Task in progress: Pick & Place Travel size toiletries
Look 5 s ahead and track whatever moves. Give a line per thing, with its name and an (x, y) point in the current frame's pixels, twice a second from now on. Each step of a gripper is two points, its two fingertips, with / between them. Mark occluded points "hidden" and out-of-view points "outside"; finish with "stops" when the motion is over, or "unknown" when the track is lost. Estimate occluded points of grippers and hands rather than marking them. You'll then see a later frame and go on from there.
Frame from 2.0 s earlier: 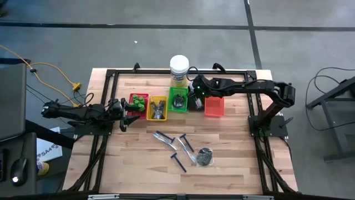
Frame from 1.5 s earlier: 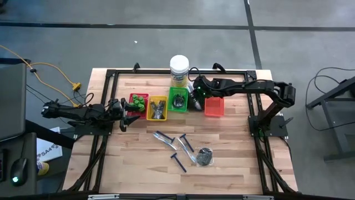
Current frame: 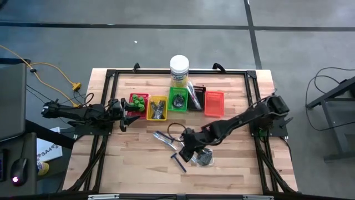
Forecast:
wrapped toothbrush: (187, 151) (187, 151) (187, 151) (187, 151) (188, 150) (188, 148) (189, 124) (189, 102) (191, 99) (192, 97) (193, 97)
robot's right gripper: (183, 154)/(187, 150) (183, 154)/(189, 150) (185, 153)/(190, 149) (185, 154)/(190, 149) (187, 153)/(188, 152) (187, 153)/(187, 153) (197, 125)/(198, 125) (196, 103)/(196, 102) (197, 96)/(197, 96) (193, 95)/(196, 94) (189, 107)/(192, 105)

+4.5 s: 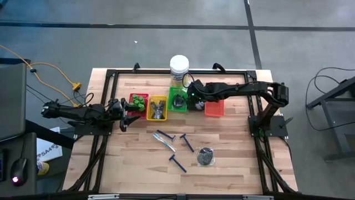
wrapped toothbrush: (164, 142) (164, 142) (164, 142) (164, 142) (164, 142) (164, 142) (164, 142) (164, 144) (165, 141) (182, 120) (193, 105)
robot's right gripper: (193, 95)/(196, 94) (189, 107)/(192, 105) (179, 138)/(180, 135) (168, 150)/(169, 143) (169, 148)/(171, 141) (171, 153)/(174, 146) (172, 152)/(174, 145) (174, 151)/(175, 148) (173, 152)/(173, 151) (191, 126)/(192, 126) (203, 106)/(204, 106)

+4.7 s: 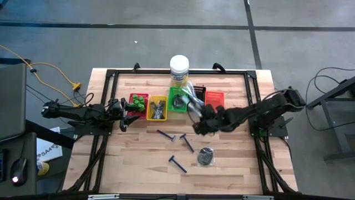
wrapped toothbrush: (193, 108) (193, 103) (192, 98) (192, 97) (191, 97) (192, 98) stops
robot's right gripper: (200, 117)/(201, 117) (201, 103)/(202, 103) (199, 102)/(199, 101) (198, 104)/(200, 103) (196, 108)/(202, 105) (197, 103)/(203, 100) (198, 102)/(199, 101) (193, 100)/(193, 100) (184, 96)/(184, 96) (186, 93)/(186, 93) (189, 92)/(189, 92)

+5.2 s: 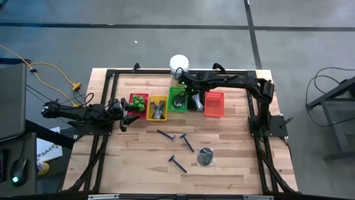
robot's right gripper: (189, 91)/(189, 91) (198, 103)/(198, 103) (198, 100)/(198, 100) (197, 102)/(197, 102) (197, 121)/(200, 117) (205, 139)/(208, 135) (208, 151)/(214, 149) (204, 154)/(210, 153) (205, 155)/(210, 154) (209, 158)/(215, 157) (207, 159)/(212, 159)

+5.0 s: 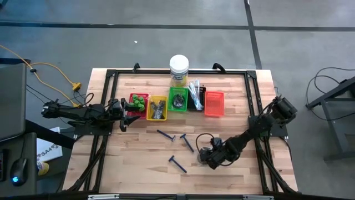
wrapped round black sponge: (205, 156) (201, 156) (197, 153) (195, 146) (193, 139) (192, 139) (192, 139) (192, 140) stops
blue razor: (187, 142) (186, 142) (185, 142) (184, 143) (183, 143) (183, 143) (183, 143) (182, 143) (179, 144) stops
robot's right gripper: (207, 159)/(212, 159) (203, 156)/(208, 156) (206, 156)/(206, 156) (199, 146)/(199, 146) (190, 131)/(190, 131) (194, 140)/(198, 137) (191, 139)/(198, 132) (191, 140)/(197, 133) (190, 142)/(195, 137) (192, 140)/(193, 138) (192, 138)/(192, 138)

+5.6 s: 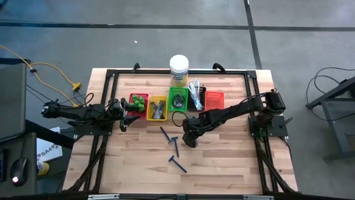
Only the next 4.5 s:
wrapped round black sponge: (190, 140) (186, 140) (179, 117) (177, 99) (178, 97) (177, 101) stops
robot's right gripper: (191, 135)/(191, 135) (188, 135)/(188, 135) (181, 115)/(181, 114) (182, 95)/(182, 95) (181, 93)/(181, 93) (179, 97)/(182, 97) (177, 104)/(181, 103) (175, 125)/(179, 123) (179, 140)/(183, 138) (178, 143)/(183, 141)

